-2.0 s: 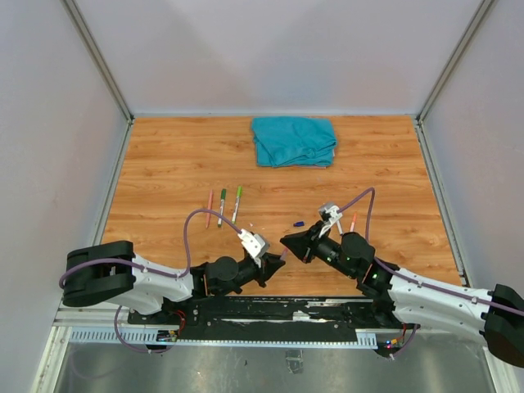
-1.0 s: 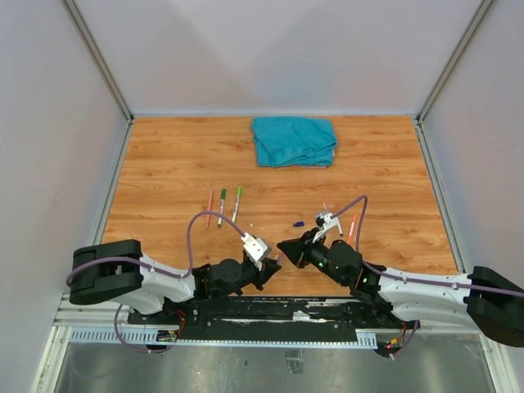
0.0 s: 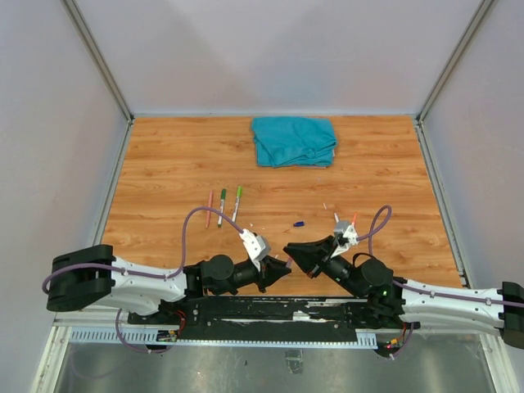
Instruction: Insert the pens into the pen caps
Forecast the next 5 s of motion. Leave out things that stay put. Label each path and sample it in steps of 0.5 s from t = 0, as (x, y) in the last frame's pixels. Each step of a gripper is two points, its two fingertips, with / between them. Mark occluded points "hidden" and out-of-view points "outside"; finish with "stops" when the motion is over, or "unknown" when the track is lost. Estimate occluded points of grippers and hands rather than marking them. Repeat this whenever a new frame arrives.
purple pen with pink tip: (288, 263) (288, 259) (287, 250) (286, 245) (286, 244) (285, 243) (284, 244) (284, 245) (285, 247) stops
translucent pinkish pen cap: hidden (293, 245) (290, 239) (287, 233) (287, 233) (286, 233) (286, 233) (286, 233) hidden hidden hidden
robot's left gripper: (291, 265)/(291, 265) (290, 265)/(291, 266) (290, 253)/(290, 253) (289, 253)/(289, 253) (289, 253)/(290, 253) (287, 248)/(292, 256) (290, 251)/(291, 254) (289, 251)/(291, 254) (290, 253)/(291, 255) (288, 254)/(289, 257) (287, 256)/(288, 259)
robot's right gripper: (284, 249)/(285, 247) (285, 248)/(286, 246) (286, 247)/(296, 234) (287, 245)/(296, 235) (282, 245)/(285, 242) (281, 244)/(283, 243) (279, 247)/(285, 240) (282, 235)/(299, 221) (280, 228)/(285, 224) (278, 233)/(280, 232) (279, 236)/(282, 233)

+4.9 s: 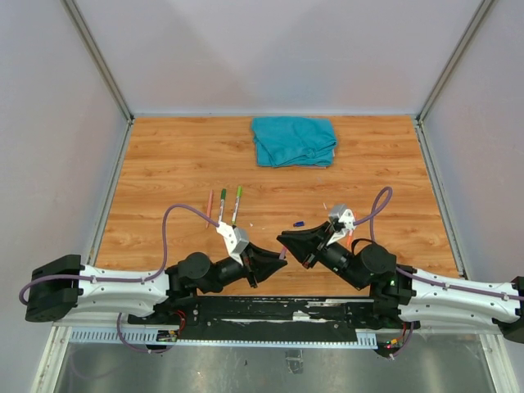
purple pen with pink tip: (283, 251) (287, 244) (272, 225) (262, 207) (253, 210) (247, 212) (246, 212) (246, 211) (248, 210) (244, 209) (244, 209)
translucent pinkish pen cap: hidden (292, 232) (276, 212) (268, 193) hidden hidden hidden hidden hidden hidden (247, 196)
robot's left gripper: (286, 256)/(287, 259) (288, 252)/(289, 255) (268, 228)/(270, 229) (253, 215)/(256, 216) (250, 213)/(252, 213) (246, 213)/(249, 214) (245, 212)/(248, 213) (245, 212)/(249, 212) (248, 195)/(257, 196) (243, 187)/(252, 189) (244, 196)/(252, 200)
robot's right gripper: (278, 236)/(279, 234) (293, 235)/(307, 222) (305, 229)/(325, 217) (316, 221)/(335, 215) (315, 230)/(334, 225) (311, 236)/(329, 230) (309, 238)/(327, 232) (310, 239)/(327, 233) (311, 239)/(329, 232) (311, 231)/(330, 224) (329, 217)/(345, 216)

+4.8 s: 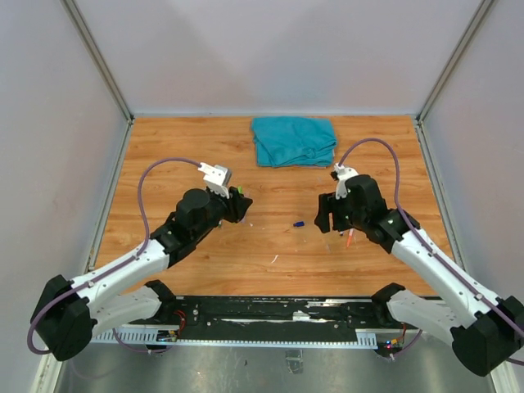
orange pen: (352, 230) (352, 230) (352, 230) (352, 230) (346, 226) (335, 220) (325, 213) (303, 201) (290, 198) (280, 198) (272, 199)
robot's left gripper: (243, 196)/(251, 199) (245, 200)/(252, 203) (243, 198)/(250, 201) (242, 199)/(250, 202) (242, 200)/(250, 203) (240, 199)/(248, 201) (252, 192)/(260, 195) (264, 200)/(270, 204) (272, 206)/(276, 211) stops
robot's right gripper: (317, 221)/(335, 216) (341, 218)/(355, 219) (349, 221)/(362, 225) (349, 226)/(359, 229) (353, 226)/(356, 227) (355, 219)/(357, 219) (326, 209)/(327, 210) (301, 193)/(303, 193) (287, 193)/(288, 192) (274, 197)/(275, 197) (270, 198)/(271, 197)

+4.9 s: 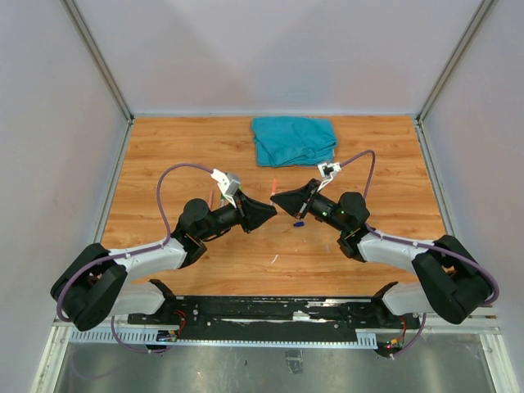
robot's left gripper: (275, 209)/(276, 211) (275, 210)/(275, 210) (275, 210)/(276, 211) (273, 209)/(277, 214) (273, 209)/(277, 215) (275, 213)/(275, 213) (272, 209)/(273, 210) (267, 207)/(267, 208) stops
robot's right gripper: (271, 197)/(272, 196) (267, 201)/(268, 200) (271, 201)/(272, 200) (282, 203)/(283, 202) (277, 204)/(278, 203) (271, 204)/(272, 203) (273, 208)/(279, 203) (306, 212)/(319, 208) (316, 228)/(333, 225) (324, 242)/(333, 240) (326, 248)/(334, 247)

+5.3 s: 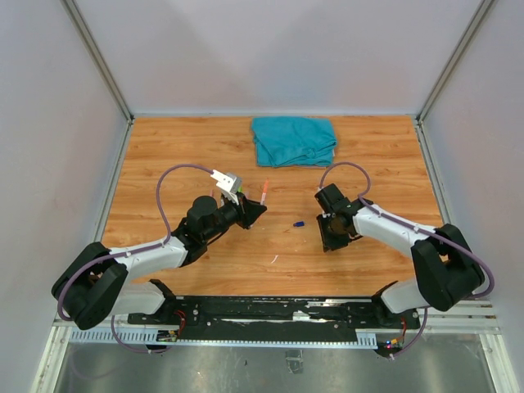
orange pen: (263, 201) (263, 201) (265, 202) (270, 205) (275, 210) (280, 214) stops
clear pen cap: hidden hidden hidden hidden hidden (305, 188) (297, 188) (296, 188) stops
robot's left gripper: (264, 206)/(265, 206) (264, 206)/(265, 206) (264, 205)/(264, 205) (269, 210)/(270, 210) (276, 215)/(277, 215) (281, 219)/(282, 220) (283, 222)/(284, 223) stops
robot's right gripper: (325, 249)/(331, 248) (327, 250)/(332, 249) (331, 249)/(333, 249) (325, 233)/(326, 233) (315, 211)/(316, 211) (305, 192)/(306, 192) (296, 187)/(296, 187) (295, 188)/(296, 187) (293, 190)/(294, 189) stops

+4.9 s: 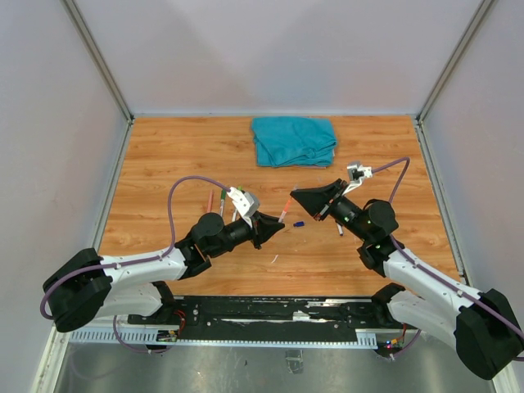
clear pen cap: (294, 189) (291, 194) (289, 196) (292, 191) (293, 189) (294, 189) (294, 190) (293, 191) (293, 195) (290, 202) (289, 205)
robot's right gripper: (292, 192)/(293, 191) (290, 194)/(291, 193) (286, 198)/(286, 198) (289, 196)/(289, 196) (294, 187)/(295, 186) (298, 187)/(299, 187) (293, 191)/(294, 191) (292, 193)/(293, 192) (291, 196)/(292, 196) (289, 202)/(289, 201) (285, 206)/(288, 204)

